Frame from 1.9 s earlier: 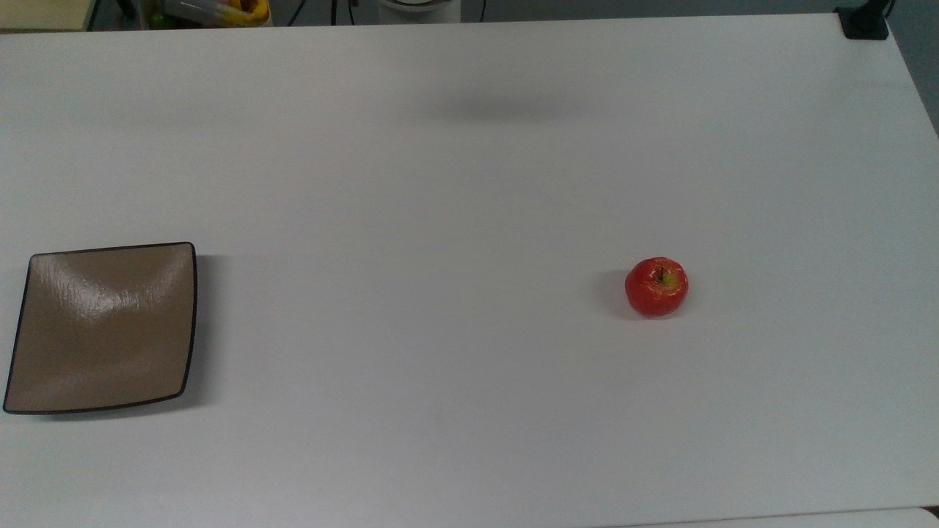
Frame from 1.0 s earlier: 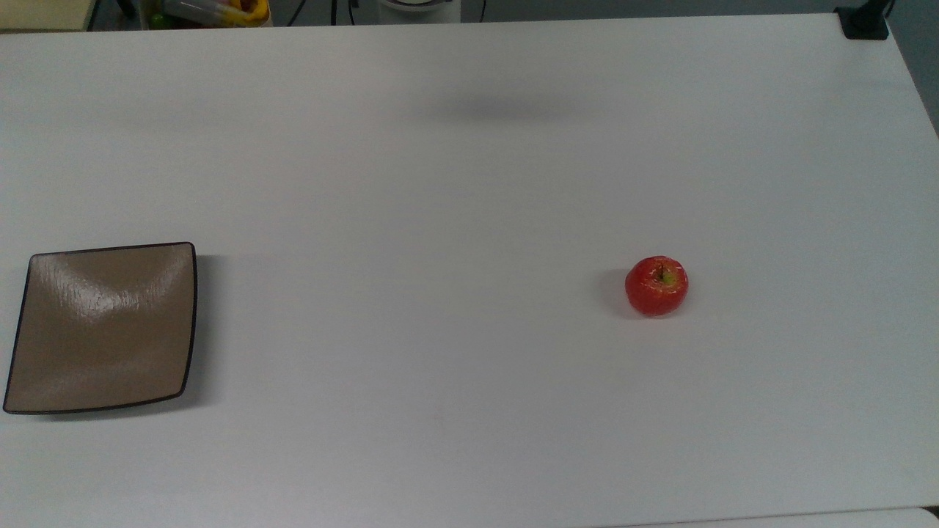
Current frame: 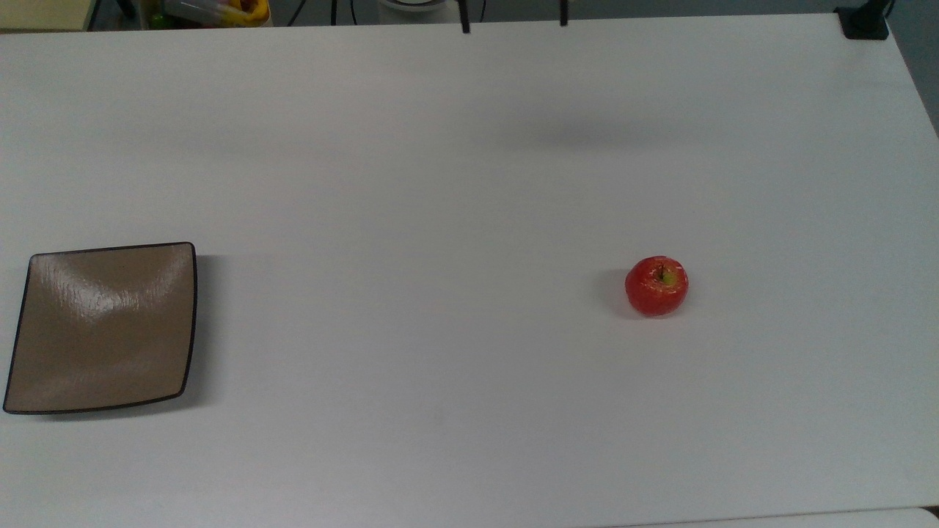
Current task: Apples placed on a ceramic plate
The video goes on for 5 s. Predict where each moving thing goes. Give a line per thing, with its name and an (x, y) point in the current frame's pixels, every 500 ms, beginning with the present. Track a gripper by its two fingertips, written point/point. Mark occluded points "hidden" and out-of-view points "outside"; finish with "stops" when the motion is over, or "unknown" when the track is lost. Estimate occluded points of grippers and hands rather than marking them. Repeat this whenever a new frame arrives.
red apple: (656, 286) (656, 286) (656, 286) (656, 286) (656, 286) (656, 286) (656, 286) (654, 286) (661, 286) (664, 256) (609, 153)
gripper: (464, 25)/(552, 18) (573, 132)/(660, 125) (623, 213)/(703, 206) (633, 260)/(707, 253) (637, 288)/(707, 280) (634, 295)/(700, 286) (628, 299)/(692, 290) (628, 301)/(688, 293) (634, 303)/(685, 295) (643, 280)/(701, 273) (586, 167)/(658, 162)

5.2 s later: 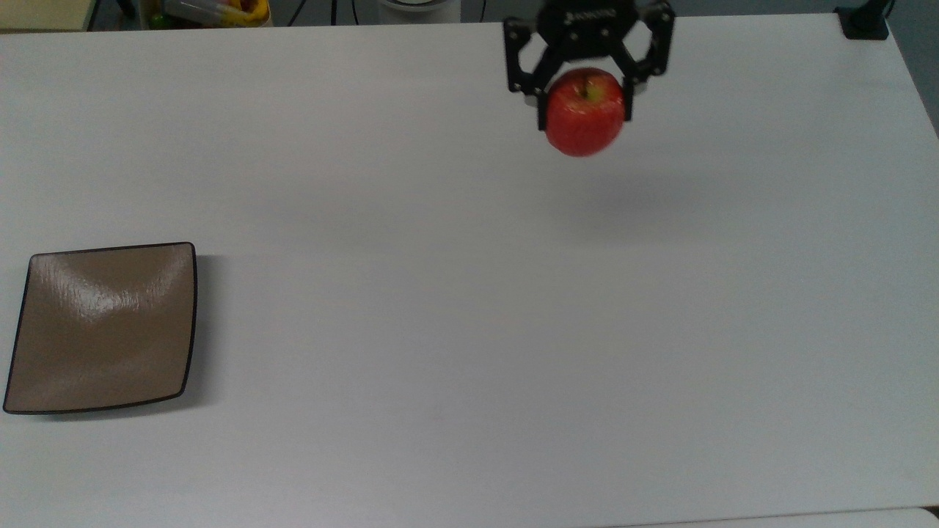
red apple: (584, 113) (442, 83) (283, 125) (137, 188) (100, 266) (95, 311) (105, 324) stops
gripper: (552, 127)/(626, 119) (402, 88)/(475, 76) (245, 130)/(316, 116) (103, 199)/(175, 193) (64, 273)/(133, 274) (60, 323)/(125, 326) (70, 334)/(135, 337) (56, 332)/(134, 337) (26, 282)/(115, 294) (141, 84)/(230, 83) outside

